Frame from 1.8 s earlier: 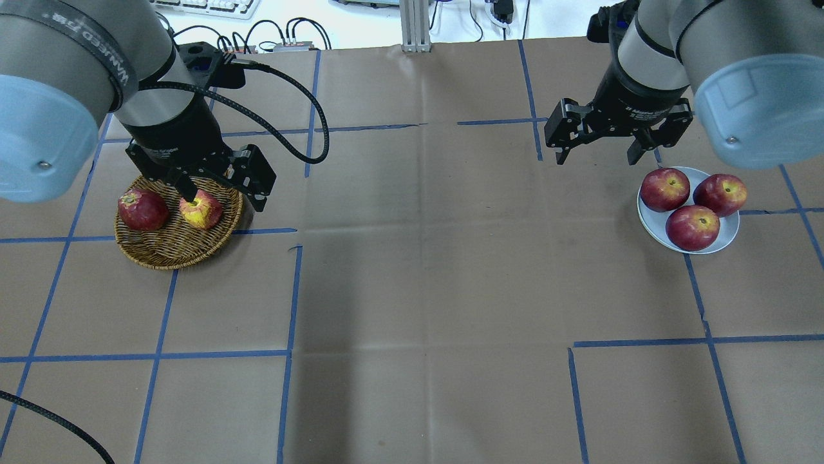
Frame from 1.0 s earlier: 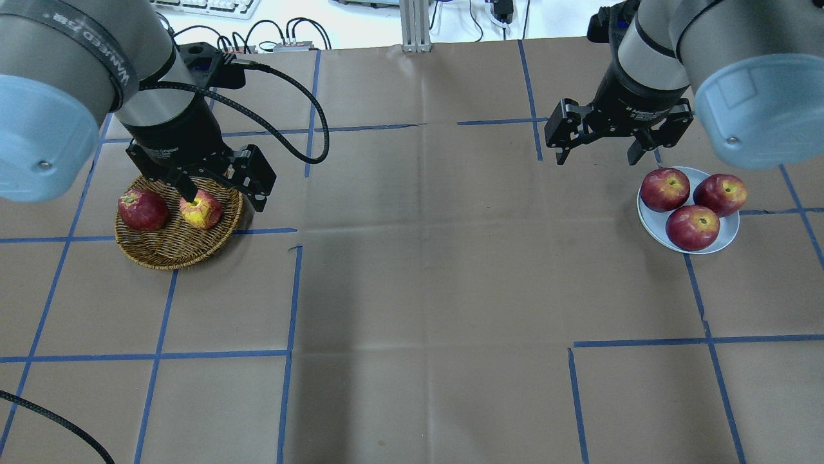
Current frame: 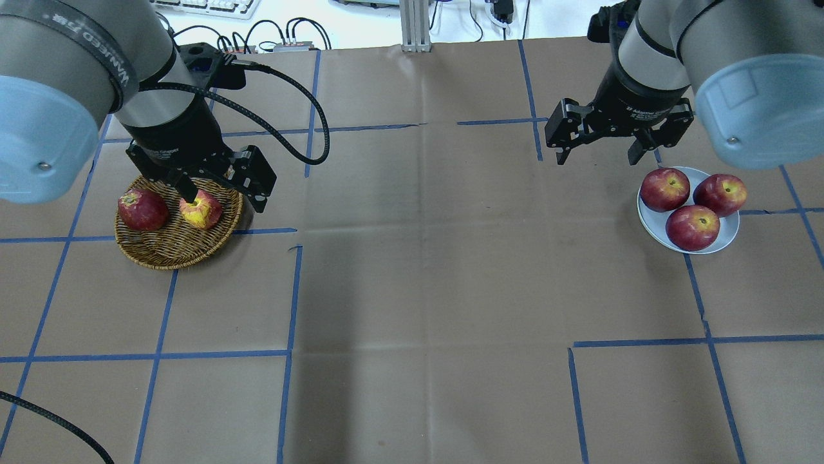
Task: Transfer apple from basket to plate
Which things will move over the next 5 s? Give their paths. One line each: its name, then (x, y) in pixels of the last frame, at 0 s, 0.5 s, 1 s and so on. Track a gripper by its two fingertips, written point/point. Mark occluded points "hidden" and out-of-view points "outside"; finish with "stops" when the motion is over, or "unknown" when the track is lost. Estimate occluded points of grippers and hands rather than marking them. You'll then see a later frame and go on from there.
red-yellow apple: (200, 209) (200, 209) (200, 209) (200, 209) (200, 209) (200, 209) (200, 209) (211, 202) (246, 186) (370, 202) (404, 207)
robot's left gripper: (200, 199)/(262, 207) (198, 197)/(261, 204) (203, 191)/(264, 197) (209, 169)/(258, 179) (184, 167)/(224, 179) (178, 190)/(214, 202) (185, 206)/(220, 216) (196, 205)/(218, 212) (252, 187)/(277, 192) (363, 207)/(389, 208) (407, 210)/(431, 212)

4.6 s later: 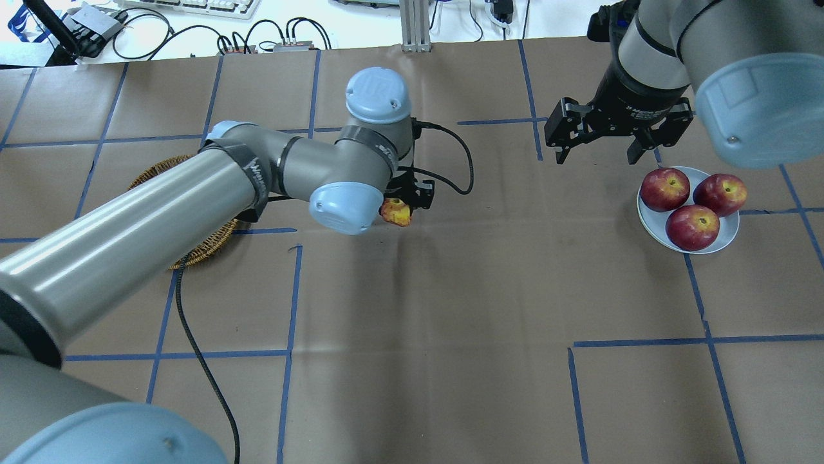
red-yellow apple: (397, 206) (406, 207) (416, 208) (424, 209) stops
robot's left gripper: (380, 209)/(405, 210) (408, 210)/(432, 213) (408, 213)/(435, 216) (400, 200)/(446, 204) (377, 174)/(433, 178) (282, 163)/(350, 168) (223, 170)/(296, 174) (196, 165)/(267, 168) (198, 175)/(267, 181) stops
robot's right gripper: (562, 158)/(628, 158) (562, 158)/(628, 158) (562, 158)/(628, 158) (562, 158)/(628, 159) (562, 157)/(628, 158) (551, 141)/(617, 145) (478, 119)/(541, 122) (416, 136)/(471, 140) (400, 166)/(448, 170) (404, 189)/(448, 192) (407, 201)/(449, 203)

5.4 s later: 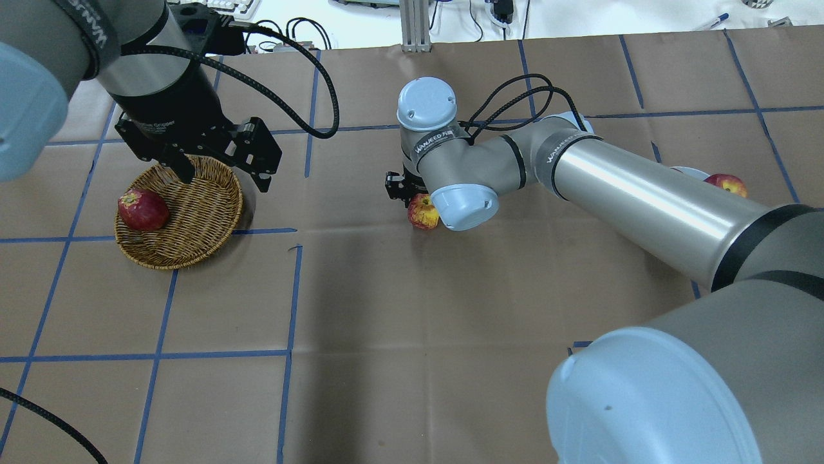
red-yellow apple: (424, 209) (460, 181) (505, 156) (588, 146) (724, 164) (719, 175) (714, 184) stops
robot's right gripper: (417, 201)/(444, 202) (427, 185)/(451, 186) (512, 145)/(539, 145) (649, 128)/(677, 123) (701, 162)/(726, 157) (695, 176)/(719, 170) (692, 180)/(717, 174) (688, 181)/(720, 173) (694, 160)/(742, 148) (693, 122)/(749, 112) (628, 130)/(692, 127)

